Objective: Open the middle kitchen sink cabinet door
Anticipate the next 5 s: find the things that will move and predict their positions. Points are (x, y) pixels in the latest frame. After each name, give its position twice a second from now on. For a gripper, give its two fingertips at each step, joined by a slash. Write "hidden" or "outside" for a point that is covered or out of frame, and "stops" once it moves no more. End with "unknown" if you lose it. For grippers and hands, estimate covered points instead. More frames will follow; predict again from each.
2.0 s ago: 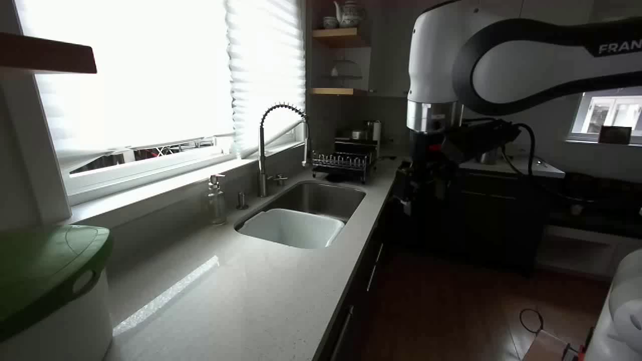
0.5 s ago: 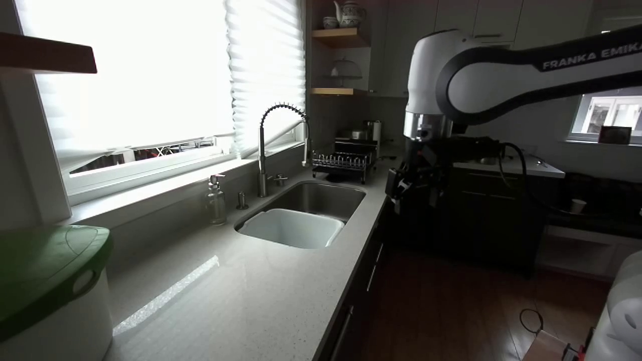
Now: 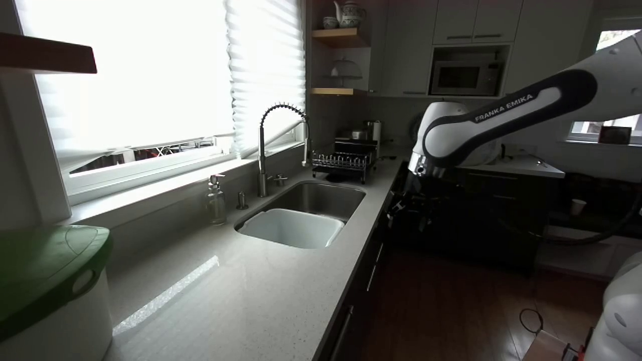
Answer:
gripper: (421, 230)/(392, 227) (432, 248)/(406, 243) (435, 251)/(409, 246) (435, 251)/(409, 247) (426, 260)/(402, 254) (419, 273)/(398, 266) (415, 278)/(395, 270) (414, 277)/(393, 269) (399, 279)/(380, 270) (394, 284)/(376, 273) (387, 286)/(371, 273)

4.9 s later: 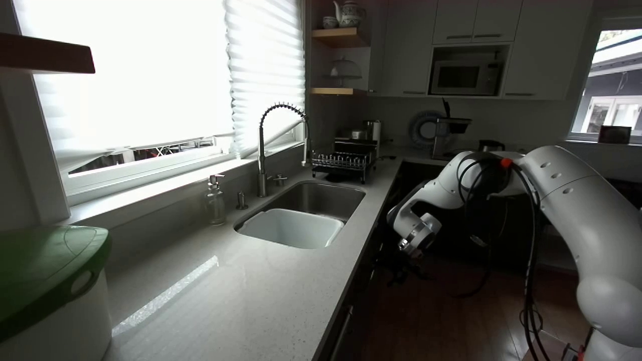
dark cabinet door with silver handle: (365, 303) (365, 303) (373, 310) (381, 318) (389, 326) (395, 331) stops
gripper: (388, 286)/(372, 273) (389, 288)/(372, 275) (400, 291)/(382, 279) (417, 301)/(399, 286) (436, 318)/(419, 297) (455, 332)/(438, 309) (464, 313)/(446, 289) (460, 291)/(438, 272) (440, 277)/(418, 268) (423, 278)/(414, 276) (419, 287)/(419, 287)

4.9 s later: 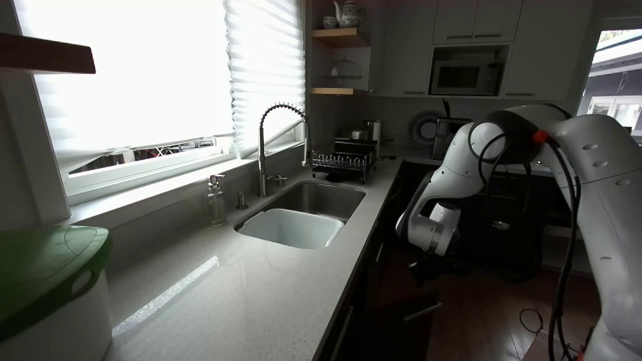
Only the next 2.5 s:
dark cabinet door with silver handle: (395, 331) (397, 333) (403, 338) (410, 344) stops
gripper: (419, 285)/(419, 285) (426, 296)/(426, 296) (437, 309)/(436, 309) (445, 322)/(445, 322) (442, 316)/(442, 316) (441, 283)/(432, 283)

